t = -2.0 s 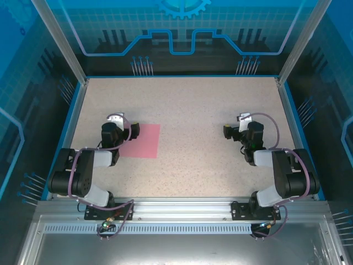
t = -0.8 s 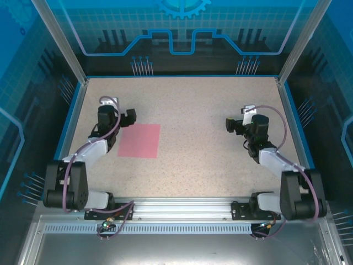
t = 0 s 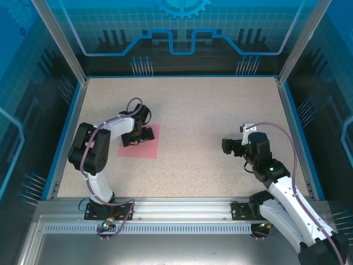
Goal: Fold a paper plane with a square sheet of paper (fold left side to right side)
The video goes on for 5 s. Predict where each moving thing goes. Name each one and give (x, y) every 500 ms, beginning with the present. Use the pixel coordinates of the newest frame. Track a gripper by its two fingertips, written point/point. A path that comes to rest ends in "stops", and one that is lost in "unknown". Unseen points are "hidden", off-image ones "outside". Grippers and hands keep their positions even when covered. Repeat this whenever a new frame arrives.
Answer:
pink square paper: (139, 141) (155, 142) (170, 145) (185, 148) (185, 148) (185, 147) (185, 146) (189, 134) (192, 128) (192, 130) (190, 139)
robot's left gripper: (130, 144)/(148, 139) (147, 147)/(165, 143) (174, 151)/(192, 147) (170, 150)/(183, 144) (170, 150)/(179, 146) (170, 151)/(177, 148) (165, 144)/(172, 141) (153, 127)/(162, 122) (167, 119)/(173, 119) (176, 124)/(177, 124) (170, 146)/(170, 146)
robot's right gripper: (226, 139)/(246, 137) (228, 140)/(248, 139) (225, 143)/(245, 143) (209, 141)/(228, 141) (193, 133)/(211, 132) (184, 143)/(201, 141) (187, 150)/(192, 149) (195, 134)/(197, 134) (199, 132)/(200, 131) (204, 130)/(213, 127) (211, 142)/(219, 143)

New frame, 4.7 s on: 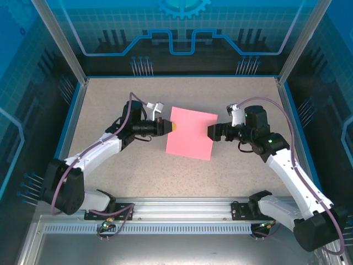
pink square paper: (191, 133) (190, 142) (188, 151) (188, 154) (189, 154) (191, 153) stops
robot's left gripper: (175, 128)/(176, 128) (169, 147)/(169, 147) (171, 148)/(173, 147) (180, 145)/(188, 141) (184, 147)/(190, 144) (185, 146)/(188, 145) (180, 147)/(186, 144) (179, 152)/(187, 149) (182, 153)/(189, 152) stops
robot's right gripper: (208, 129)/(224, 126) (207, 147)/(212, 148) (196, 151)/(199, 152) (195, 151)/(198, 151) (198, 142)/(205, 143) (191, 149)/(196, 151) (195, 149)/(195, 149) (200, 154)/(200, 154) (199, 154)/(202, 154) (213, 149)/(221, 151) (220, 154)/(230, 157)

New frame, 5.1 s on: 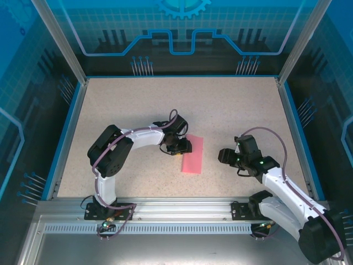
robot's left gripper: (182, 154)/(189, 153) (182, 154)/(189, 153) (182, 154)/(189, 153) (182, 154)/(189, 153) (182, 154)/(189, 153) (182, 154)/(189, 153) (182, 154)/(190, 153) (185, 147)/(191, 147) (192, 153)/(195, 153) (187, 155)/(190, 155) (177, 150)/(180, 149)
robot's right gripper: (221, 155)/(231, 158) (221, 157)/(231, 159) (216, 155)/(232, 161) (215, 156)/(231, 161) (210, 154)/(211, 155) (200, 153)/(200, 153) (201, 156)/(201, 156) stops

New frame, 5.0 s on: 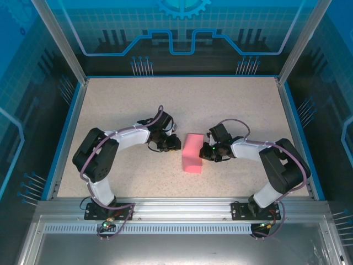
robot's left gripper: (177, 150)/(180, 149) (188, 156)/(192, 156) (188, 158)/(190, 157) (188, 158)/(190, 157) (187, 156)/(190, 155) (186, 163)/(189, 163) (185, 170)/(187, 170) (180, 179)/(182, 179) (182, 161)/(185, 161) (188, 158)/(191, 157) (189, 156)/(192, 156)
robot's right gripper: (201, 156)/(201, 156) (201, 156)/(201, 156) (200, 151)/(200, 151) (195, 149)/(195, 149) (195, 149)/(195, 149) (195, 149)/(195, 149) (194, 151)/(194, 151) (194, 151)/(194, 151) (193, 149)/(194, 149) (193, 141)/(196, 141) (203, 155)/(210, 157)

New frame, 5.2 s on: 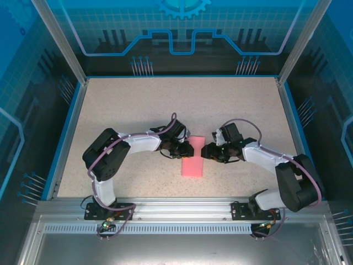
robot's left gripper: (190, 156)/(193, 156) (190, 155)/(193, 155) (190, 156)/(193, 155) (190, 156)/(193, 156) (190, 157)/(193, 156) (189, 158)/(192, 157) (189, 158)/(192, 157) (189, 158)/(192, 157) (189, 156)/(193, 155) (189, 158)/(193, 158) (187, 167)/(191, 166)
robot's right gripper: (201, 155)/(208, 157) (199, 156)/(205, 158) (201, 157)/(202, 157) (201, 157)/(201, 157) (201, 156)/(201, 156) (200, 157)/(201, 157) (201, 155)/(205, 156) (199, 154)/(200, 155) stops

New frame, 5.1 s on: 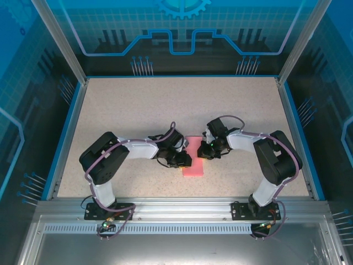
robot's left gripper: (187, 167)/(190, 167) (185, 174)/(188, 174) (184, 181)/(187, 181) (187, 161)/(190, 160) (187, 165)/(191, 164) (187, 165)/(191, 164) (188, 162)/(192, 162) (188, 156)/(192, 156) (186, 153)/(190, 152) (182, 141)/(186, 140) (175, 134)/(180, 132)
robot's right gripper: (199, 157)/(200, 157) (198, 157)/(199, 158) (198, 157)/(199, 158) (198, 157)/(199, 158) (199, 155)/(200, 156) (202, 168)/(203, 168) (204, 173)/(205, 173) (204, 173)/(205, 173) (205, 173)/(205, 173) (205, 173)/(206, 173) (201, 175)/(202, 175)

